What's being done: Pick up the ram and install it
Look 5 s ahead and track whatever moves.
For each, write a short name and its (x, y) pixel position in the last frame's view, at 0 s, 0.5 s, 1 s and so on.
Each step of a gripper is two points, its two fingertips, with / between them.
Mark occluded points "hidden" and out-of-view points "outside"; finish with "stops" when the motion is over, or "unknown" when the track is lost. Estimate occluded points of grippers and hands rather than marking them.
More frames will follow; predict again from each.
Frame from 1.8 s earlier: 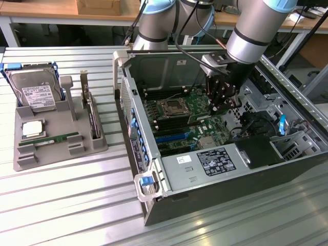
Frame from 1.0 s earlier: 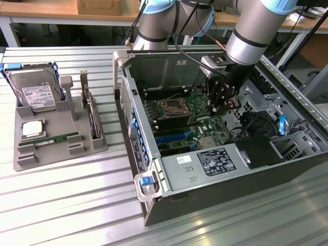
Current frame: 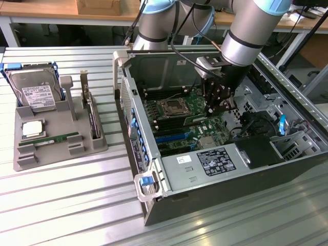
green RAM stick: (204, 117) (202, 118) (200, 119) (198, 119) (198, 120) (196, 120) (193, 120) (190, 121) (187, 121) stops
gripper: (206, 114)/(206, 114) (203, 114)/(203, 115) (201, 115)/(201, 115) (199, 115)/(200, 116) (199, 115)/(199, 116) (194, 116)/(194, 117) (191, 117)/(191, 118) (189, 117)/(190, 118) (188, 117)/(189, 118) stops

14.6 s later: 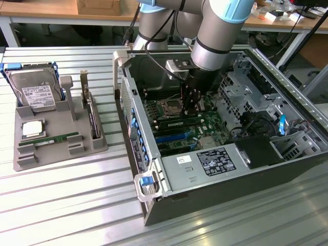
gripper: (183, 116)/(183, 116) (187, 116)/(187, 116) (190, 116)/(190, 116) (194, 116)/(194, 116) (197, 116)/(197, 116) (203, 115)/(203, 115) (208, 114)/(208, 114) (210, 112)/(210, 112) stops

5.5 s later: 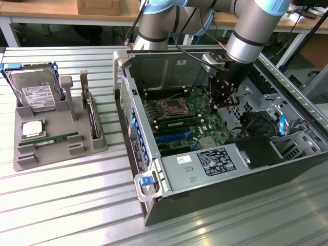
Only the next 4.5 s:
gripper: (211, 111)/(211, 111) (209, 112)/(209, 112) (206, 113)/(206, 113) (206, 114)/(206, 114) stops

